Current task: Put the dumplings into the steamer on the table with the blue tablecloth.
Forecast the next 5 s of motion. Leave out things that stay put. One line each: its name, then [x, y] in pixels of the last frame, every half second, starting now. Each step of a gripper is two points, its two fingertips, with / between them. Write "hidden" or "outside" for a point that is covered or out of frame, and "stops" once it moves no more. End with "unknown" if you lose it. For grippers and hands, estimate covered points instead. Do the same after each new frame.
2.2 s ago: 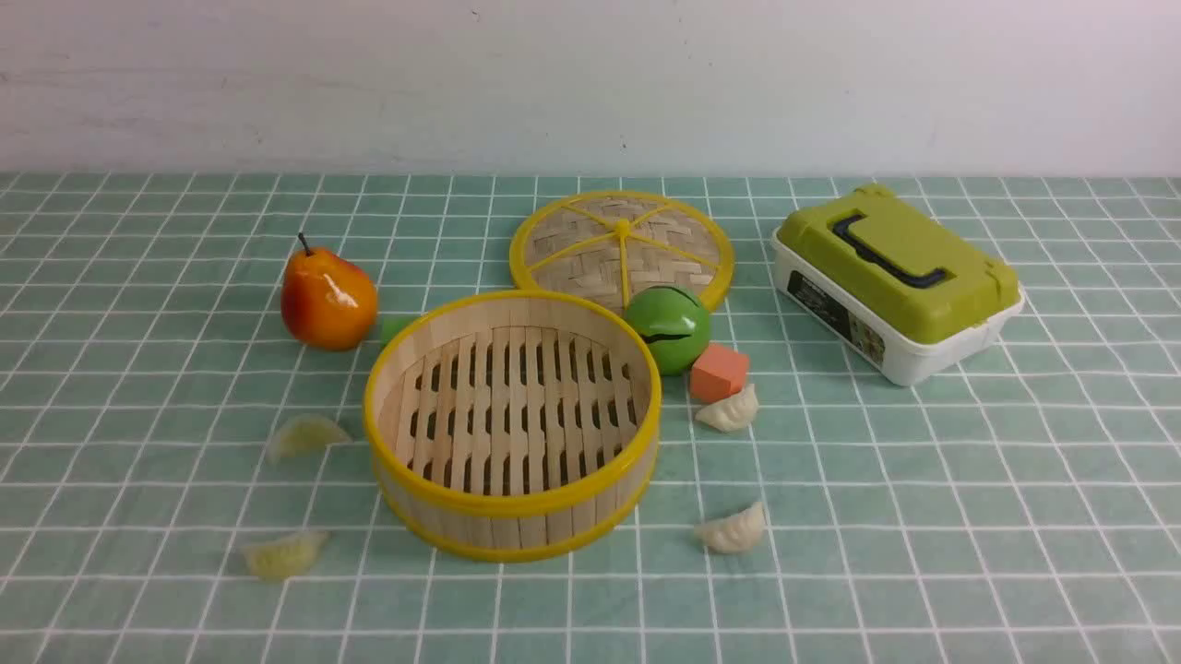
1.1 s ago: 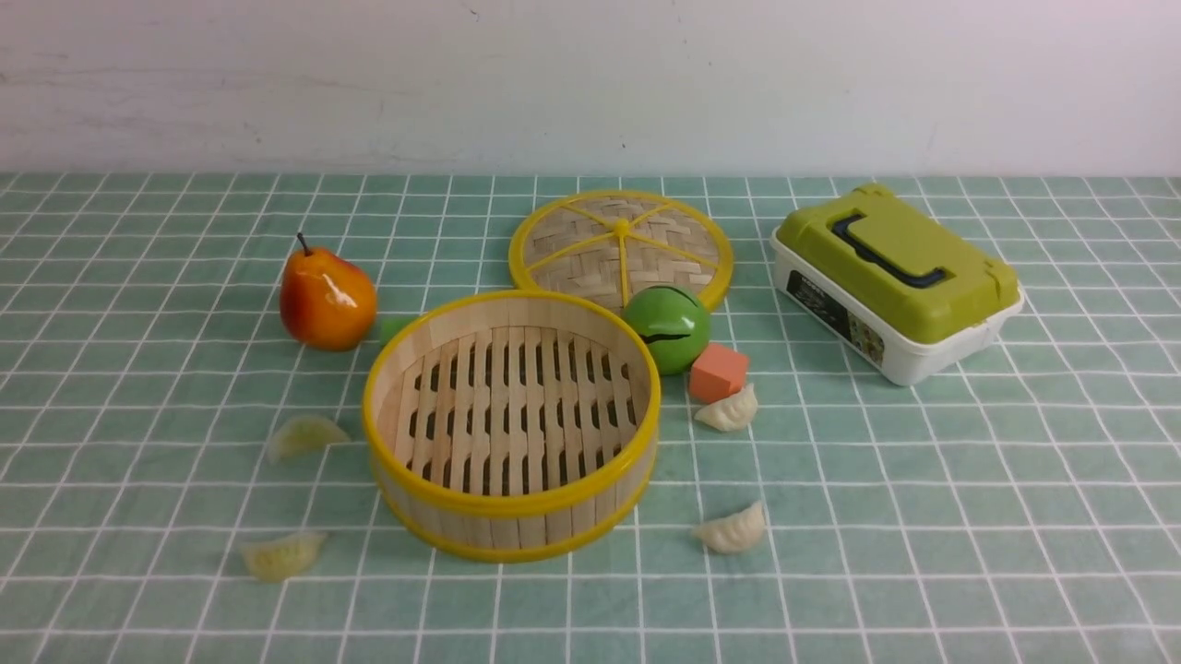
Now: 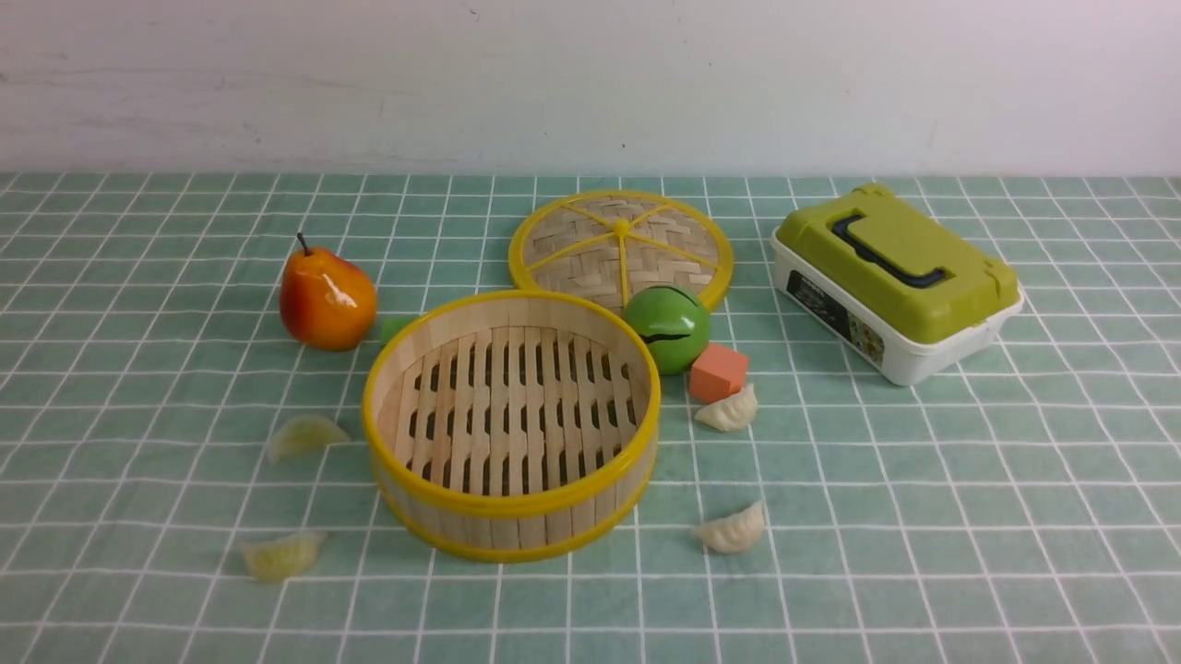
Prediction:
pale green dumpling: [306, 437] [306, 437] [306, 437] [306, 437] [306, 437] [312, 391] [348, 331] [414, 355] [481, 379] [507, 389] [507, 389]
pale green dumpling: [280, 555] [280, 555] [280, 555] [280, 555] [280, 555] [280, 555] [280, 555] [280, 555] [280, 555] [280, 555] [284, 512]
robot's left gripper: outside outside [6, 275]/[6, 275] [225, 354]/[248, 355] [287, 392]/[321, 418] [305, 412]/[317, 415] [373, 249]/[386, 248] [484, 376]/[509, 380] [305, 359]/[364, 379] [259, 523]/[302, 551] [281, 550]/[302, 562]
robot's right gripper: outside outside outside [1147, 613]/[1149, 612] [1108, 598]/[1111, 597] [1107, 598]/[1111, 596] [1108, 592]/[1114, 590] [1100, 589]/[1109, 587] [1098, 589]/[1110, 586] stops

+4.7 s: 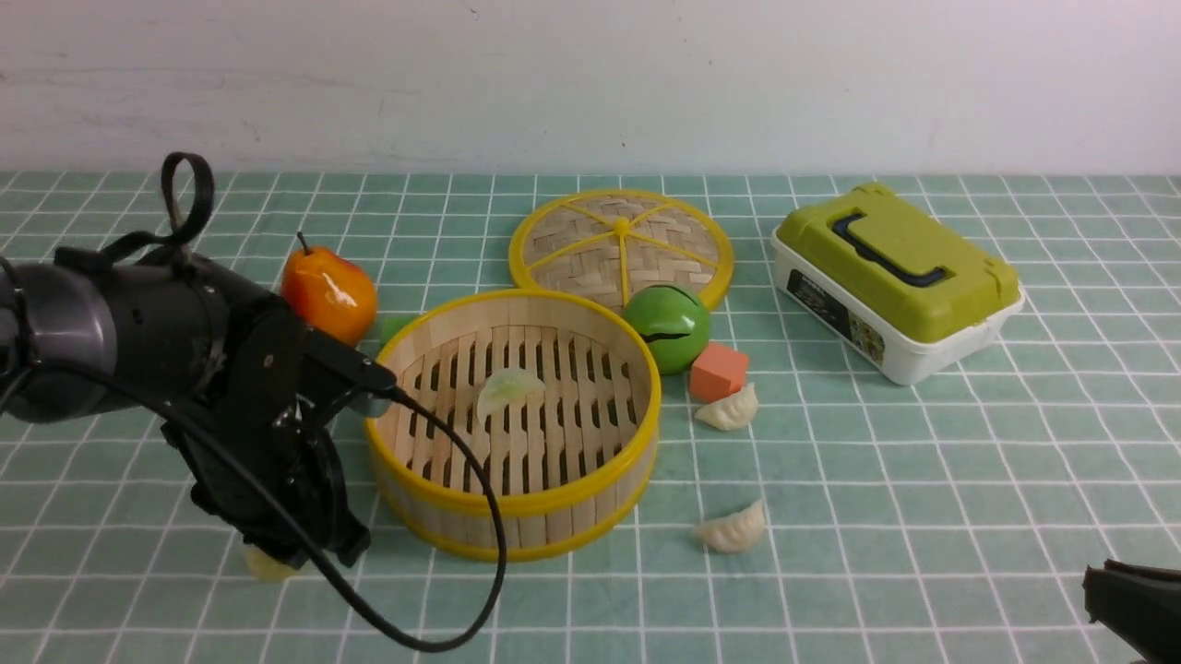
pale green dumpling: [280, 555] [287, 483] [389, 447] [515, 420] [553, 401] [543, 393] [535, 387] stops
white dumpling: [727, 409] [727, 409] [727, 409] [727, 409] [727, 409] [727, 409] [727, 409] [727, 409] [727, 409] [727, 408] [696, 393]
robot's left gripper: [268, 528]/[305, 554] [267, 530]/[291, 540] [552, 342]/[575, 344] [567, 414]/[587, 422] [564, 391]/[592, 400] [535, 356]/[563, 364] [530, 372]/[561, 376] [484, 204]/[525, 207] [267, 395]/[317, 404] outside/[20, 642] outside/[4, 639]
robot's right gripper: [1092, 589]/[1107, 585] [1090, 589]/[1109, 584] [1091, 584]/[1111, 579] [1090, 584]/[1113, 579] [1089, 585]/[1113, 580] [1088, 588]/[1112, 582] [1085, 589]/[1112, 582] outside/[985, 650] [768, 430]/[819, 431] [719, 396]/[766, 404] [734, 404]/[772, 406]

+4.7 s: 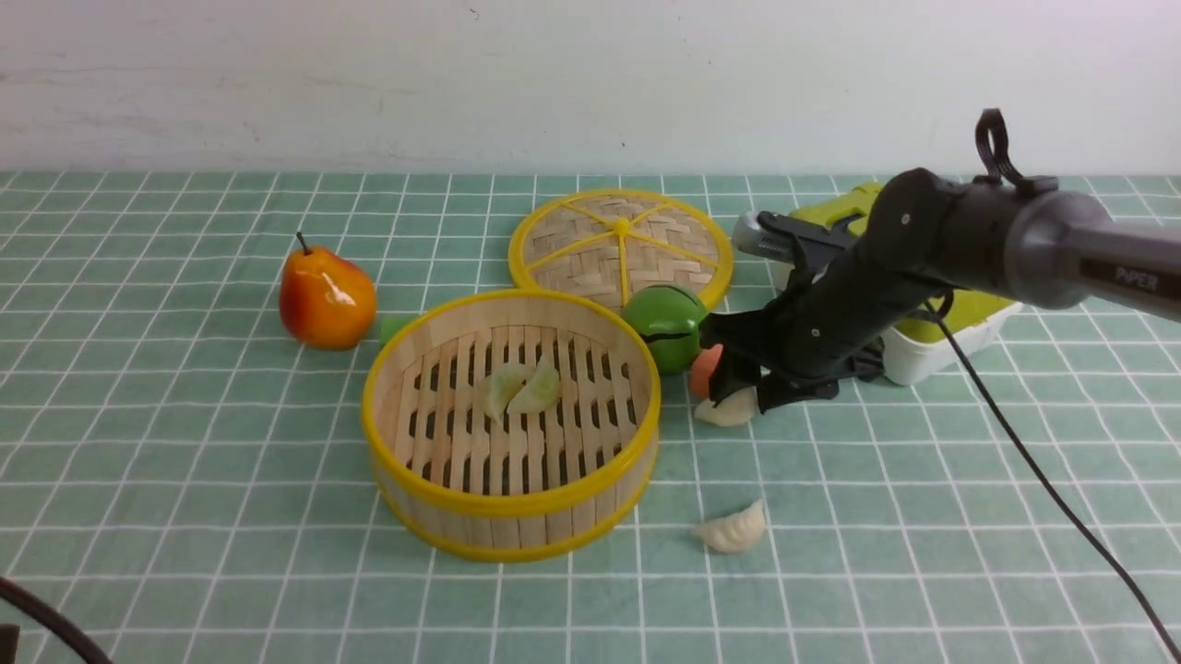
white dumpling: [727, 408] [676, 384] [625, 360] [574, 336] [526, 402] [487, 456] stops
white dumpling: [733, 529] [733, 529] [733, 529] [733, 529] [733, 529] [732, 528] [729, 520] [726, 512] [723, 507] [733, 460] [668, 436]
orange cube: [714, 374] [707, 381] [699, 388] [692, 395] stops
robot's left gripper: outside outside/[15, 626] outside/[13, 617] outside/[9, 606] outside/[22, 612] outside/[23, 612] outside/[35, 611] outside/[51, 615] outside/[51, 614] outside/[50, 618] [1, 594]/[57, 606]
robot's right gripper: [719, 396]/[763, 404] [730, 390]/[772, 393] [718, 421]/[742, 422] [583, 326]/[608, 327] [483, 450]/[516, 449] [546, 363]/[610, 341] [740, 538]/[806, 519] [748, 529]/[773, 515] [710, 461]/[752, 453] [717, 493]/[742, 487] [543, 375]/[567, 364]

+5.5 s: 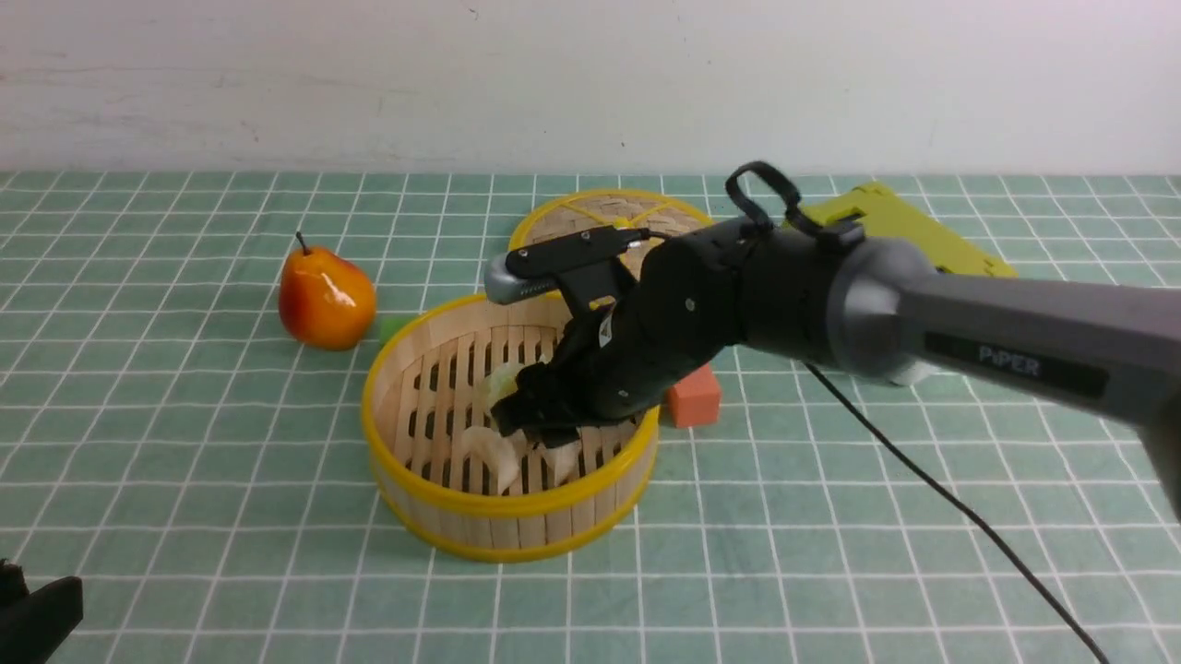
robot's left gripper: [1, 593]/[56, 606] [0, 593]/[56, 605] [0, 593]/[56, 605] [0, 593]/[56, 606] [0, 593]/[56, 606] [0, 593]/[56, 606] [0, 593]/[56, 606] [0, 593]/[56, 606] [0, 593]/[56, 606] outside/[50, 632] outside
robot's right gripper: [525, 427]/[576, 407] [772, 152]/[772, 152] [891, 621]/[891, 621] outside outside outside outside stops

